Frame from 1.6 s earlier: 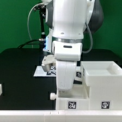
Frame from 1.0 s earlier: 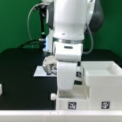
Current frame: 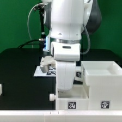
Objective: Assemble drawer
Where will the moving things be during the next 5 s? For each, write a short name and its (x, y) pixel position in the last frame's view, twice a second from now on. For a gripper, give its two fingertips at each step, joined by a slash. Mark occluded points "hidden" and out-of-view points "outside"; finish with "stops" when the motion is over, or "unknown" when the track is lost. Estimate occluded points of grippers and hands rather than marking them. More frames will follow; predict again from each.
white bottom drawer with knob: (71, 98) (70, 99) (70, 100) (69, 99) (68, 99) (67, 100) (67, 100) (67, 99) (67, 98) (66, 97) (68, 98)
gripper: (61, 92)/(61, 92) (61, 93)/(61, 92) (61, 94)/(61, 94) (61, 94)/(61, 94) (60, 92)/(60, 92) (59, 92)/(59, 91) (57, 93)/(57, 92) (65, 93)/(65, 92) (64, 94)/(64, 93) (58, 92)/(58, 92) (61, 93)/(61, 93)

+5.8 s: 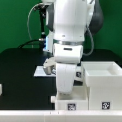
white bottom drawer with knob: (71, 100) (71, 100) (71, 99) (71, 100) (74, 100) (78, 100) (79, 100) stops
gripper: (64, 94)/(64, 94) (63, 94)/(63, 94) (62, 94)/(62, 94) (61, 94)/(61, 93) (64, 94)/(64, 93) (70, 94)/(69, 93) (70, 95)/(69, 91) (61, 85)/(61, 76) (34, 93)/(37, 83) (20, 94)/(24, 83) (43, 98)/(46, 87)

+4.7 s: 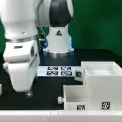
white bottom drawer with knob: (79, 100) (80, 100) (81, 100) (94, 100) (97, 100) stops
gripper: (28, 95)/(31, 84) (53, 99)/(55, 88) (54, 99)/(57, 88) (70, 99)/(72, 87) (69, 99)/(73, 87) (59, 91)/(65, 81) (58, 92)/(65, 81) (55, 81)/(64, 73) (59, 72)/(69, 66) (61, 72)/(69, 66) (68, 68)/(68, 62)

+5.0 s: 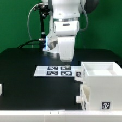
white top drawer with knob: (92, 76) (92, 76) (92, 76) (92, 76) (92, 76) (92, 76) (92, 76) (91, 76) (84, 75) (68, 72) (60, 72)
gripper: (68, 68)/(68, 62) (75, 69)/(67, 63) (78, 67)/(65, 63) (81, 67)/(67, 63) (79, 68)/(65, 63) (80, 70)/(65, 66) (82, 73)/(67, 69) (77, 73)/(71, 71) (73, 72)/(73, 72) (54, 68)/(53, 68) (50, 68)/(49, 67)

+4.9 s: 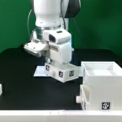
white top drawer with knob: (62, 72) (53, 72) (51, 73) (54, 74) (53, 72) (57, 77) (59, 80) (52, 79) (56, 81) (63, 83) (68, 84)
gripper: (50, 68)/(49, 67) (43, 66)/(42, 65) (42, 66)/(42, 66) (46, 64)/(46, 63) (44, 61)/(43, 61) (49, 65)/(49, 64) (51, 67)/(51, 66) (44, 67)/(44, 66) (43, 71)/(43, 70) (60, 73)/(60, 72) (59, 73)/(59, 72)

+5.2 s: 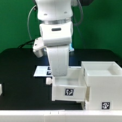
white top drawer with knob: (69, 85) (68, 85) (69, 85) (72, 85) (74, 86) (75, 87) (77, 86) (79, 86) stops
gripper: (60, 74)/(60, 73) (60, 75)/(60, 74) (60, 77)/(60, 77) (65, 77)/(65, 77) (67, 77)/(67, 77) (63, 80)/(63, 80) (68, 79)/(68, 78) (70, 78)/(70, 78) (71, 78)/(71, 78) (62, 70)/(63, 63) (49, 82)/(50, 72)

